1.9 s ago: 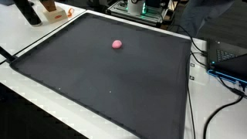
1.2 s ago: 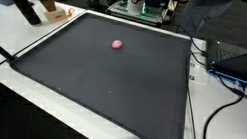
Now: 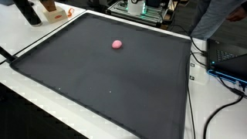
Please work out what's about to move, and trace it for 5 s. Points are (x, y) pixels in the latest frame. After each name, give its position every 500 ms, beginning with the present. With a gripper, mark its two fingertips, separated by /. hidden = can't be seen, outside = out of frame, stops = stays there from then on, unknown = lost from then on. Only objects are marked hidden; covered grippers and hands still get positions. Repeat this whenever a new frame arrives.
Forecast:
wooden roller: hidden hidden hidden hidden hidden (111, 4) (106, 12) (101, 19) (97, 26) (95, 31) (95, 32)
gripper: outside outside outside outside outside outside outside (87, 3)/outside (84, 11)/(90, 8) (83, 15)/(89, 12) (82, 15)/(89, 14)

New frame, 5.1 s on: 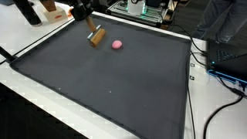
wooden roller: (95, 33) (98, 31) (106, 29) (113, 32) (123, 33) (131, 35) (137, 37) (137, 40) (134, 42) (129, 43) (121, 42)
gripper: (82, 15)/(90, 14) (87, 12)/(97, 13) (98, 10)/(108, 11) (109, 15)/(119, 15) (123, 18)/(132, 18) (135, 21)/(143, 20) (142, 26)/(149, 24) (144, 29)/(150, 27) (139, 29)/(147, 29) (129, 27)/(138, 28) (118, 25)/(129, 26)

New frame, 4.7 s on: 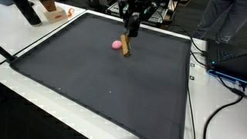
wooden roller: (127, 43) (117, 41) (107, 39) (100, 34) (96, 31) (96, 29) (96, 28) (97, 28) (97, 27) (100, 21) (105, 12)
gripper: (125, 26)/(135, 27) (111, 23)/(122, 24) (95, 19)/(105, 20) (84, 15)/(92, 15) (81, 13)/(87, 11) (82, 13)/(87, 10) (82, 13)/(87, 10) (83, 14)/(88, 11) (83, 12)/(88, 9) (85, 5)/(92, 2) outside

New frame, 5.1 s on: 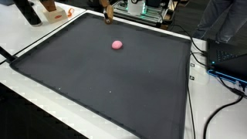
wooden roller: (107, 9) (117, 5) (123, 3) (123, 4) (125, 11) (124, 20) (123, 30) (122, 34) (122, 36) (121, 37) (120, 38)
gripper: outside outside outside outside outside (116, 5)/(124, 2) (116, 14)/(124, 11) (115, 19)/(123, 16) (114, 22)/(122, 19) (114, 24)/(122, 20) (114, 24)/(121, 21)

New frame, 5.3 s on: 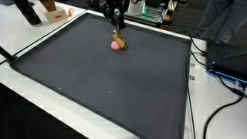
pink dough: (116, 45) (115, 46) (114, 46) (113, 46) (112, 46) (111, 47) (109, 46) (107, 46) (107, 46) (110, 45) (116, 41)
wooden roller: (120, 38) (118, 39) (117, 40) (116, 40) (114, 41) (112, 41) (109, 41) (106, 41) (104, 40) (110, 40) (118, 38)
gripper: (113, 25)/(120, 21) (111, 25)/(119, 22) (109, 26)/(117, 23) (108, 26)/(116, 23) (106, 26)/(114, 23) (104, 26)/(112, 23) (101, 25)/(110, 22) (96, 23)/(105, 21) (94, 24)/(103, 22) (101, 26)/(109, 22) (108, 25)/(115, 21)

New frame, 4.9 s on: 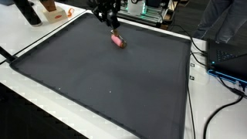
pink dough: (117, 41) (115, 42) (110, 45) (112, 42) (112, 42) (109, 40) (112, 39) (112, 42) (113, 45) (114, 48) (115, 48)
wooden roller: (118, 38) (116, 38) (112, 39) (112, 37) (110, 36) (109, 32) (112, 33) (113, 36) (113, 39) (114, 42) (115, 41)
gripper: (108, 25)/(115, 21) (107, 25)/(114, 21) (101, 25)/(109, 21) (103, 23)/(110, 19) (100, 21)/(108, 17) (99, 16)/(107, 13) (103, 19)/(110, 16) (105, 24)/(113, 20) (105, 25)/(112, 22) (107, 29)/(115, 25) (107, 29)/(115, 25)

